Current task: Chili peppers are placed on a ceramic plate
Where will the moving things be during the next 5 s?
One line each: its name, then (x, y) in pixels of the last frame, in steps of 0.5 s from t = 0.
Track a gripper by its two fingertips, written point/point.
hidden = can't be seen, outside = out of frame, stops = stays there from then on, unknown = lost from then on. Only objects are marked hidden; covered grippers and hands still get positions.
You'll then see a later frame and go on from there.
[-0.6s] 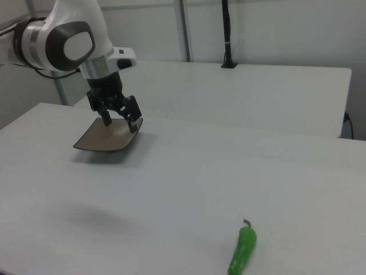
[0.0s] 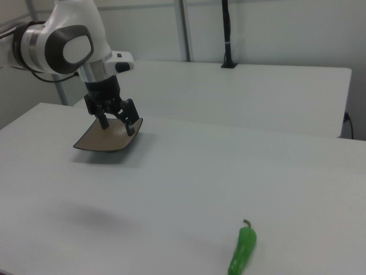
green chili pepper: (243, 250) (243, 250) (243, 250) (243, 250) (243, 250) (243, 250) (236, 235) (226, 217) (216, 198) (168, 160) (146, 140)
gripper: (131, 134)/(107, 128) (132, 136)/(109, 130) (159, 151)/(132, 148) (206, 179)/(175, 177) (242, 213)/(208, 211) (257, 246)/(224, 242) (256, 257)/(235, 255) (253, 254)/(241, 254) (226, 205)/(216, 204) (177, 167)/(169, 165) (146, 147)/(139, 143)

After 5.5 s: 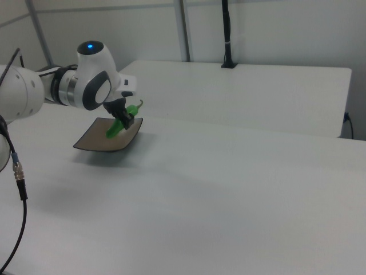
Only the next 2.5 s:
green chili pepper: (122, 120) (116, 134) (114, 137) stops
gripper: (128, 128)/(122, 124) (119, 131)/(110, 124) (123, 128)/(107, 115) (119, 136)/(99, 128) (131, 146)/(111, 139) (129, 136)/(108, 128)

